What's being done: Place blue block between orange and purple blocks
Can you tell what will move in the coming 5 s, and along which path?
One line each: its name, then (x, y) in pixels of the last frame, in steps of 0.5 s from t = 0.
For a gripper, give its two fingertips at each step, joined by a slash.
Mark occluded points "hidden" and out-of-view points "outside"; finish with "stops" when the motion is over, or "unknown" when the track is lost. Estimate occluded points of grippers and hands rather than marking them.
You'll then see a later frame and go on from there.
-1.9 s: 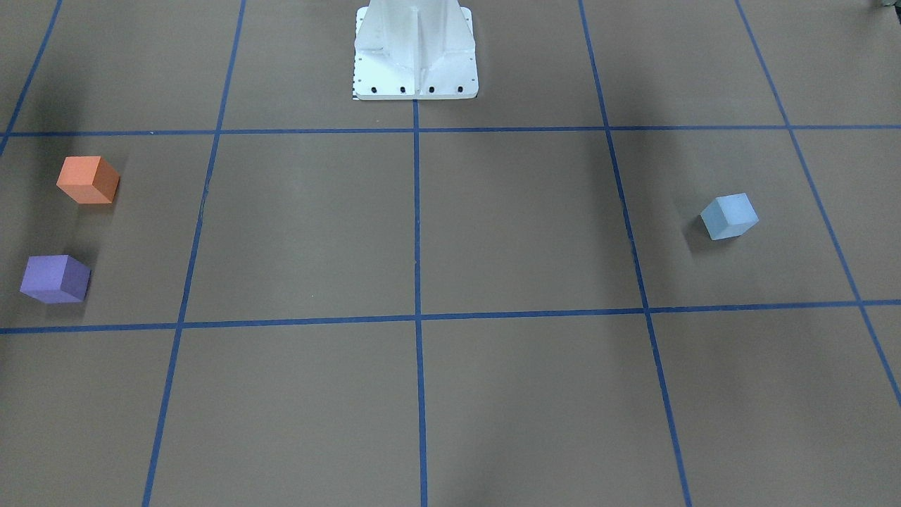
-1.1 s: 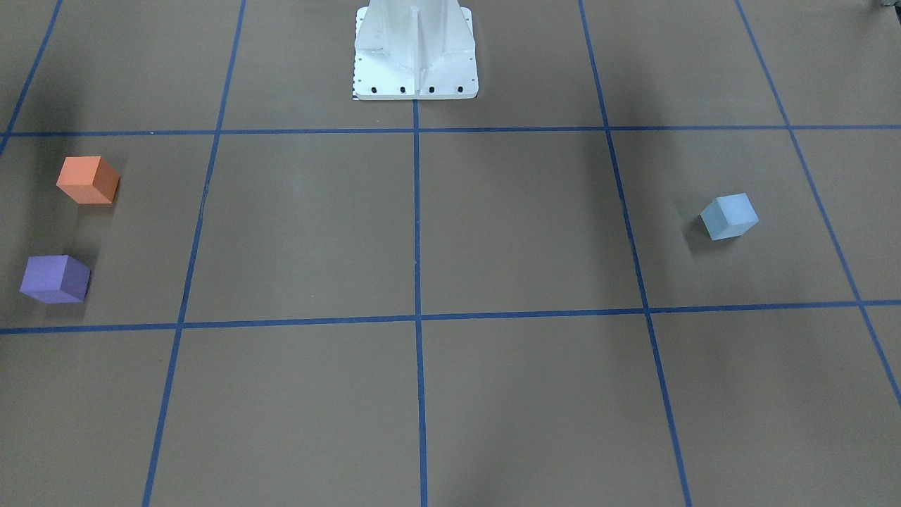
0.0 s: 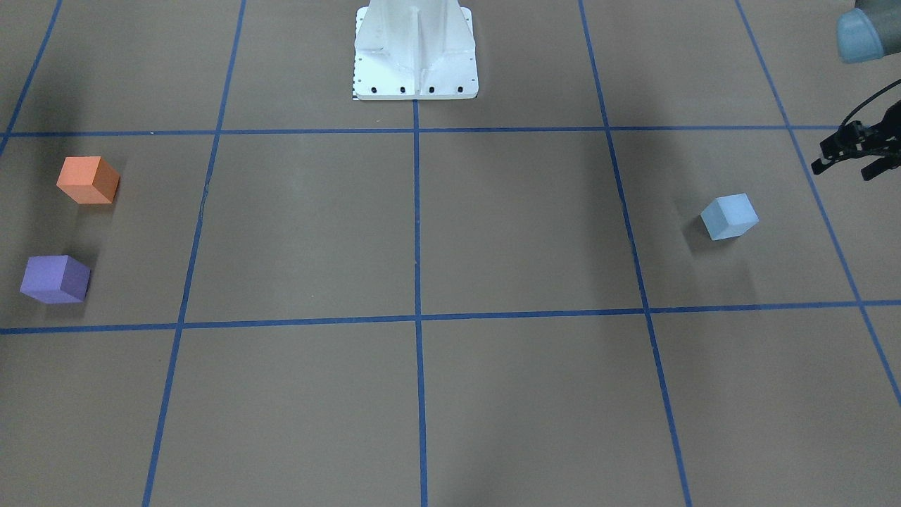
light blue block: (729, 217) (729, 217) (729, 217) (728, 218) (716, 217) (616, 210) (520, 205) (441, 221) (404, 232) (409, 235) (417, 235)
robot's left gripper: (858, 177)/(811, 171) (778, 188)/(736, 192) (753, 195)/(710, 203) (750, 216)/(709, 222) (736, 226)/(706, 230) (687, 223)/(657, 225) (523, 207)/(490, 207) (425, 230)/(393, 230) (421, 241)/(390, 239) (427, 246)/(396, 244) (433, 248)/(403, 247)
robot's right gripper: outside outside outside outside outside outside outside outside outside (15, 175)/outside (80, 188)/(29, 208)

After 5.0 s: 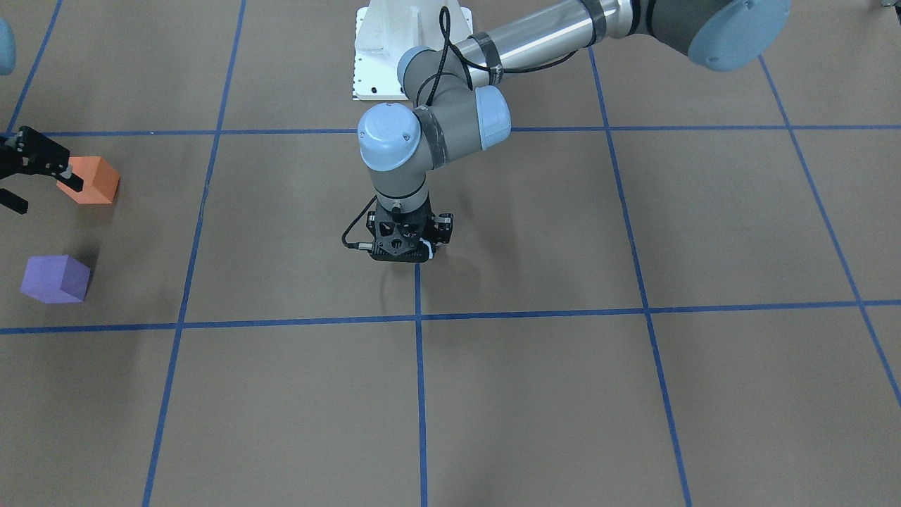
light blue block: (417, 235) (417, 235) (417, 235) (417, 235) (417, 235) (417, 235) (409, 231) (398, 226) (355, 219) (190, 208) (65, 201)
robot's left gripper: (434, 249)/(403, 247) (443, 252)/(394, 249) (503, 229)/(451, 227) (605, 206)/(553, 204) (619, 201)/(566, 199) stops
robot's right gripper: (82, 188)/(30, 208) (180, 198)/(131, 214) (291, 197)/(244, 207) (384, 199)/(337, 202) (424, 218)/(377, 219) (434, 231)/(386, 232) (432, 240)/(385, 241) (435, 245)/(399, 246) (387, 225)/(356, 227) (209, 213)/(174, 216) (83, 205)/(46, 210)

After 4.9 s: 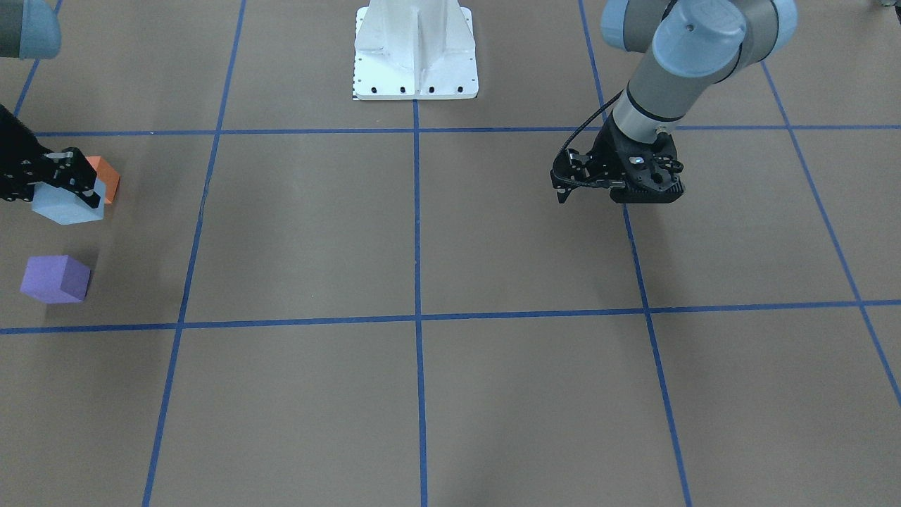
light blue block: (69, 200) (53, 205) (51, 212) (57, 221) (64, 228) (67, 230) (71, 231) (75, 232) stops
robot's left gripper: (615, 199)/(563, 199) (612, 198)/(561, 198) (612, 199)/(560, 199) (611, 198)/(559, 199) (610, 198)/(559, 199) (610, 198)/(559, 199) (610, 198)/(559, 199) (611, 198)/(559, 199) (610, 198)/(559, 199) (609, 196)/(557, 197) (646, 192)/(593, 191)
robot's right gripper: (99, 204)/(63, 210) (69, 212)/(32, 215) (80, 220)/(44, 223) (86, 231)/(52, 235) (87, 235)/(53, 239) (89, 237)/(55, 240) (95, 238)/(62, 240) (101, 237)/(61, 240) (104, 229)/(53, 236) (57, 211)/(4, 219) outside

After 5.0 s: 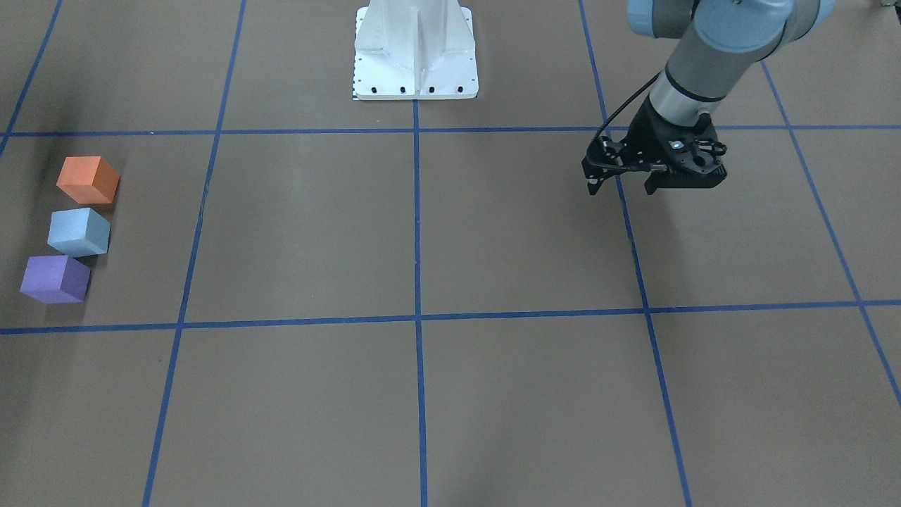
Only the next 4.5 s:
robot's left gripper: (648, 191)/(595, 191) (803, 189)/(744, 183) outside outside outside outside outside outside stops

